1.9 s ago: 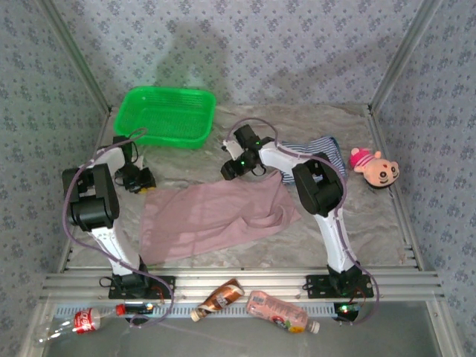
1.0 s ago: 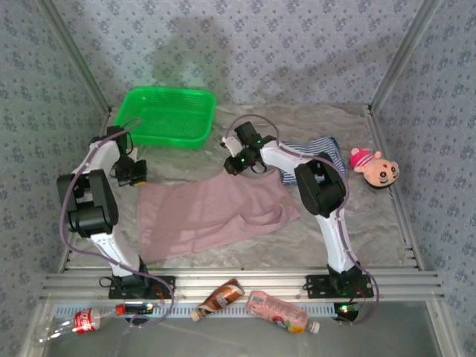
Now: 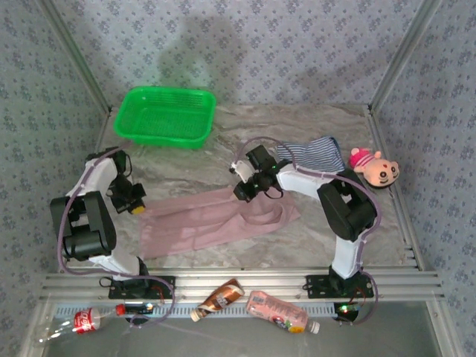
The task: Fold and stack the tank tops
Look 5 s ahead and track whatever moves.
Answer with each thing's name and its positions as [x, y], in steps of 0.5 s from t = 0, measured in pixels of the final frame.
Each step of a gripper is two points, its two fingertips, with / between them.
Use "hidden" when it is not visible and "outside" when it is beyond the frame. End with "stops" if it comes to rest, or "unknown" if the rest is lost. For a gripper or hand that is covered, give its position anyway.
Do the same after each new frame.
pink tank top: [215, 219] [215, 221] [217, 220] [219, 219] [218, 219] [213, 221] [208, 220] [206, 213] [212, 209] stops
robot's left gripper: [140, 211]/[140, 211] [140, 223]/[140, 223] [137, 228]/[144, 223] [151, 211]/[160, 206] [150, 219]/[159, 214] [146, 223]/[155, 218] [141, 233]/[150, 227] [148, 240]/[156, 233] [163, 250]/[170, 242] [164, 235]/[173, 226] [184, 218]/[194, 212]
robot's right gripper: [236, 194]/[237, 194] [240, 208]/[241, 207] [252, 187]/[261, 183] [258, 174]/[270, 174] [264, 183]/[276, 185] [271, 185]/[279, 186] [257, 185]/[264, 186] [244, 158]/[250, 157] [239, 147]/[244, 147] [242, 134]/[250, 133] [226, 189]/[235, 187]

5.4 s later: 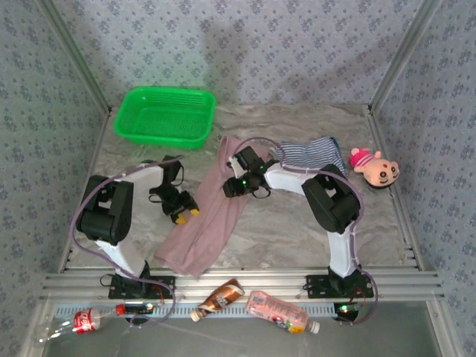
pink tank top: [213, 208] [217, 200] [218, 196] [218, 196] [219, 194] [220, 190] [218, 184] [219, 176] [220, 170] stops
robot's left gripper: [186, 221]/[196, 215] [185, 214]/[195, 207] [169, 252]/[181, 246] [174, 255]/[185, 248] [178, 249]/[179, 248] [172, 229]/[172, 229] [187, 191]/[188, 190] [196, 175]/[197, 174] [199, 164]/[203, 161] [196, 153]/[206, 149] [189, 182]/[199, 180]
robot's right gripper: [227, 192]/[236, 190] [232, 176]/[241, 172] [212, 234]/[218, 220] [204, 264]/[207, 248] [205, 253]/[206, 251] [199, 246]/[199, 245] [209, 204]/[210, 204] [220, 187]/[220, 186] [228, 175]/[231, 173] [237, 165]/[243, 160] [210, 188]/[215, 183]

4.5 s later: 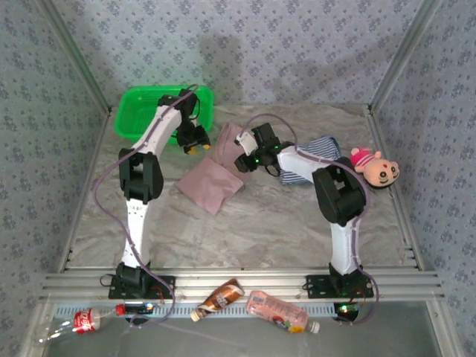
pink tank top: [222, 168] [222, 168] [221, 168] [221, 169] [209, 179] [190, 197] [180, 205] [181, 196] [181, 189] stops
robot's left gripper: [196, 153]/[206, 149] [188, 183]/[199, 181] [174, 186]/[185, 185] [179, 189]/[184, 187] [167, 198]/[167, 198] [146, 207]/[146, 207] [145, 201]/[145, 201] [155, 177]/[155, 177] [159, 163]/[167, 161] [157, 171]/[169, 167] [151, 183]/[162, 179]
robot's right gripper: [237, 164]/[243, 160] [210, 189]/[214, 184] [202, 210]/[207, 201] [205, 211]/[207, 205] [199, 224]/[199, 223] [175, 241]/[175, 240] [176, 222]/[176, 221] [192, 190]/[192, 190] [205, 178]/[208, 176] [202, 172]/[210, 166] [190, 192]/[198, 185]

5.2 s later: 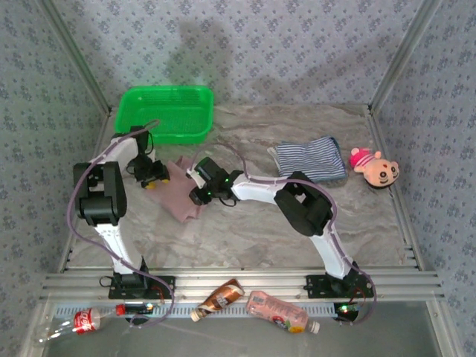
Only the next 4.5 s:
pink tank top: [181, 189] [197, 195] [214, 198] [213, 198] [219, 195] [256, 180] [283, 164] [289, 156] [300, 157] [307, 160]
robot's left gripper: [155, 186]/[166, 182] [173, 206]/[183, 200] [185, 206]/[195, 200] [179, 197]/[189, 191] [179, 203]/[189, 197] [181, 193]/[191, 187] [182, 192]/[192, 186] [184, 193]/[194, 187] [187, 195]/[196, 188] [189, 192]/[198, 186]
robot's right gripper: [194, 196]/[201, 191] [220, 194]/[228, 187] [240, 192]/[256, 189] [229, 195]/[243, 194] [235, 193]/[237, 193] [269, 162]/[271, 161] [291, 141]/[292, 140] [295, 131]/[297, 130] [319, 142]/[321, 141] [326, 150]/[337, 146]

